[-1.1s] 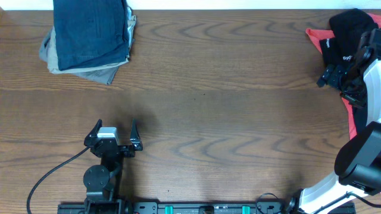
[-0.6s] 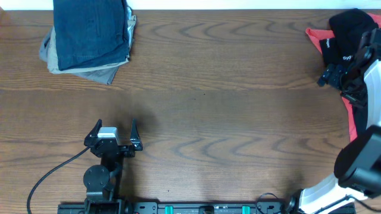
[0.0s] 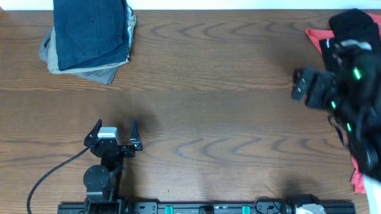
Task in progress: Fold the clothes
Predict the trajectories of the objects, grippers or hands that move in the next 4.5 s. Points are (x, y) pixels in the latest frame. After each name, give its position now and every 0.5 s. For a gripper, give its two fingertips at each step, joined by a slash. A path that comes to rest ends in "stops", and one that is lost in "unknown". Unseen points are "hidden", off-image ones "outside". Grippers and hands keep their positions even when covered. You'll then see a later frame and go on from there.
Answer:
right gripper: (296, 70)/(335, 48) (287, 110)/(324, 111) (279, 115)/(313, 115) (274, 117)/(309, 116) stops

